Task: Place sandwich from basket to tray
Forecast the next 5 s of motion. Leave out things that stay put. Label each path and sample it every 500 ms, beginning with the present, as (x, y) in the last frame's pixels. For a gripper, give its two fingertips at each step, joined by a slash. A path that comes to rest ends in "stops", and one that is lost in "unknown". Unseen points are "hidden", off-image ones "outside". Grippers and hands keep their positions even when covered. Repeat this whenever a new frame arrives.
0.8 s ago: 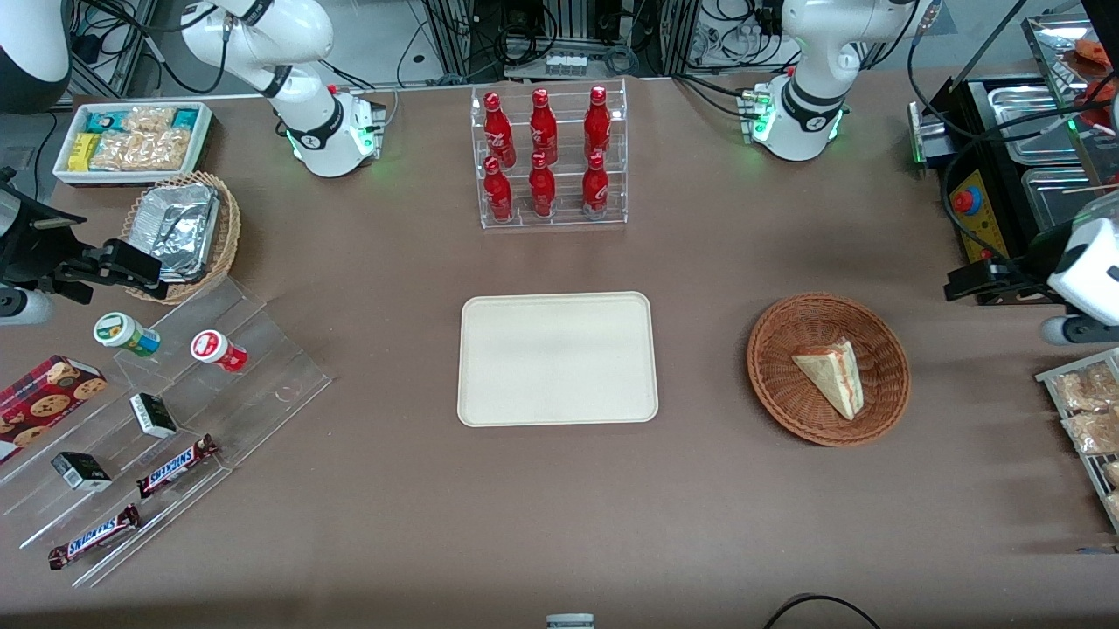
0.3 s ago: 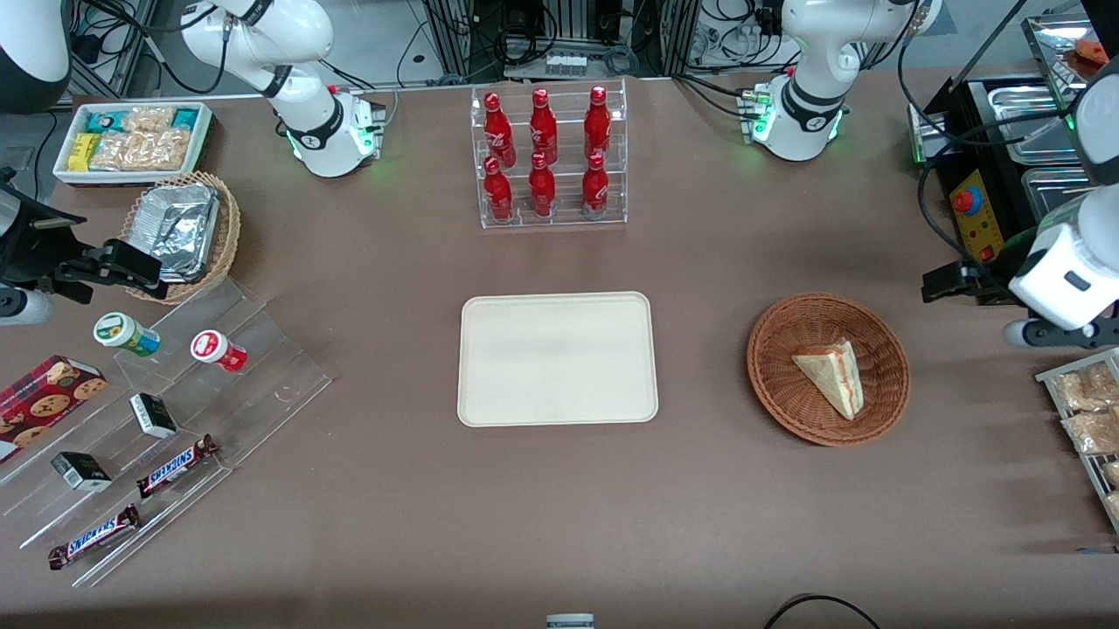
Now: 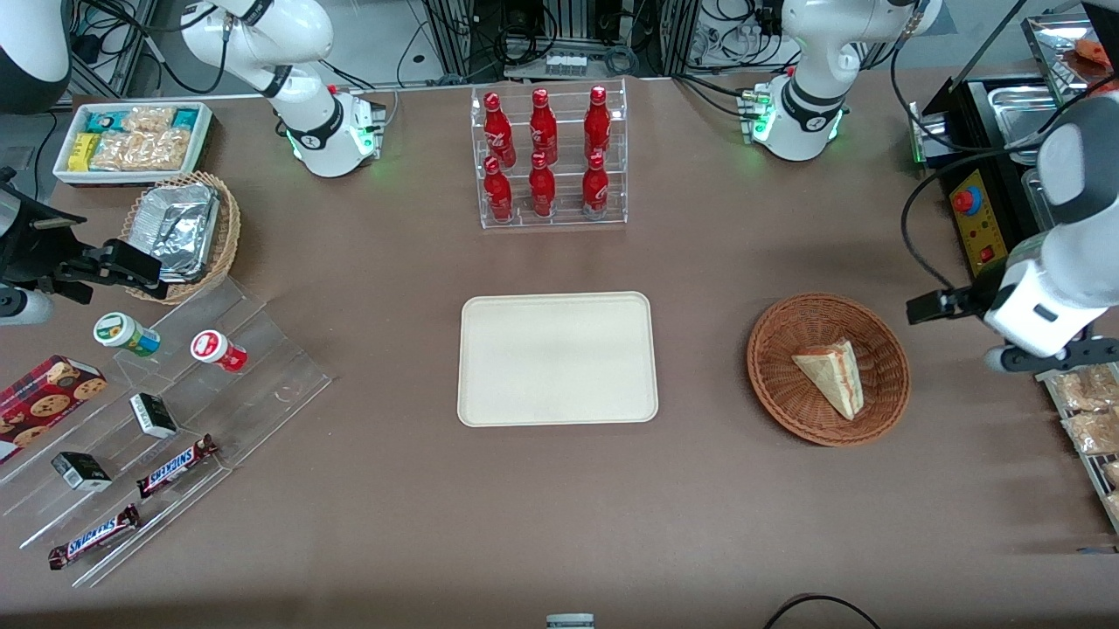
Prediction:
triangular sandwich: (832, 376) (832, 376) (832, 376) (833, 378) (837, 374) (821, 354) (696, 341) (589, 344) (562, 355) stops
gripper: (912, 320)/(975, 312) (871, 361)/(918, 337) (845, 368)/(886, 343) (822, 375)/(860, 352) (826, 370)/(843, 360) (838, 333)/(846, 329) (696, 307)/(705, 306) (571, 302)/(579, 303) (561, 328)/(569, 328) (547, 335)/(568, 334) (565, 329)/(617, 321)

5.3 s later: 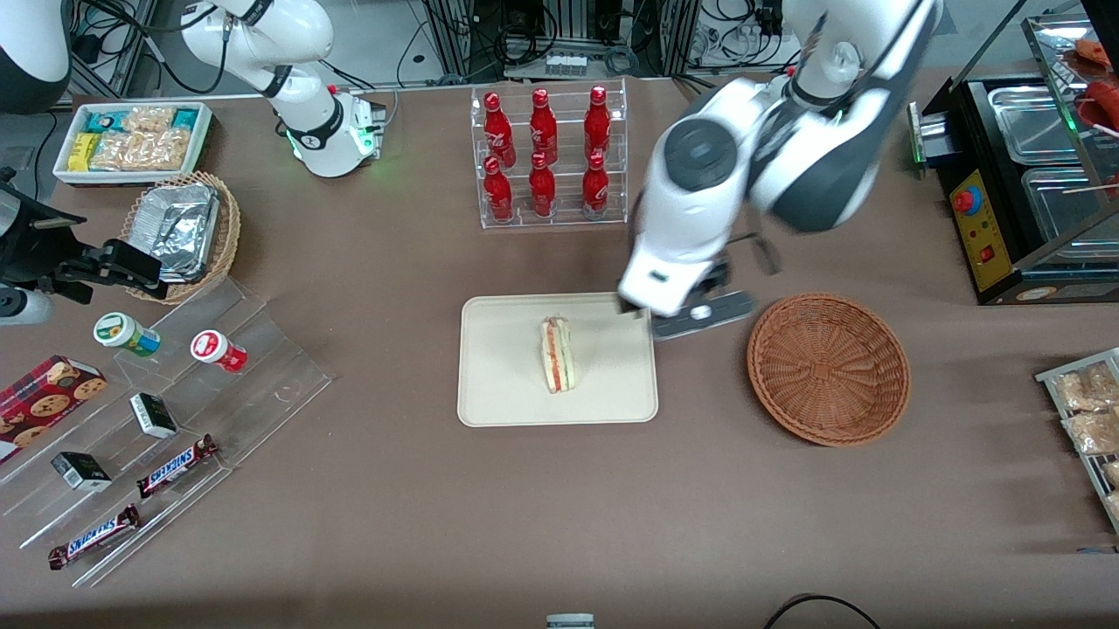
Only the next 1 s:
gripper: (643, 312)/(701, 296) (803, 285)/(869, 268) (921, 253)/(992, 249)

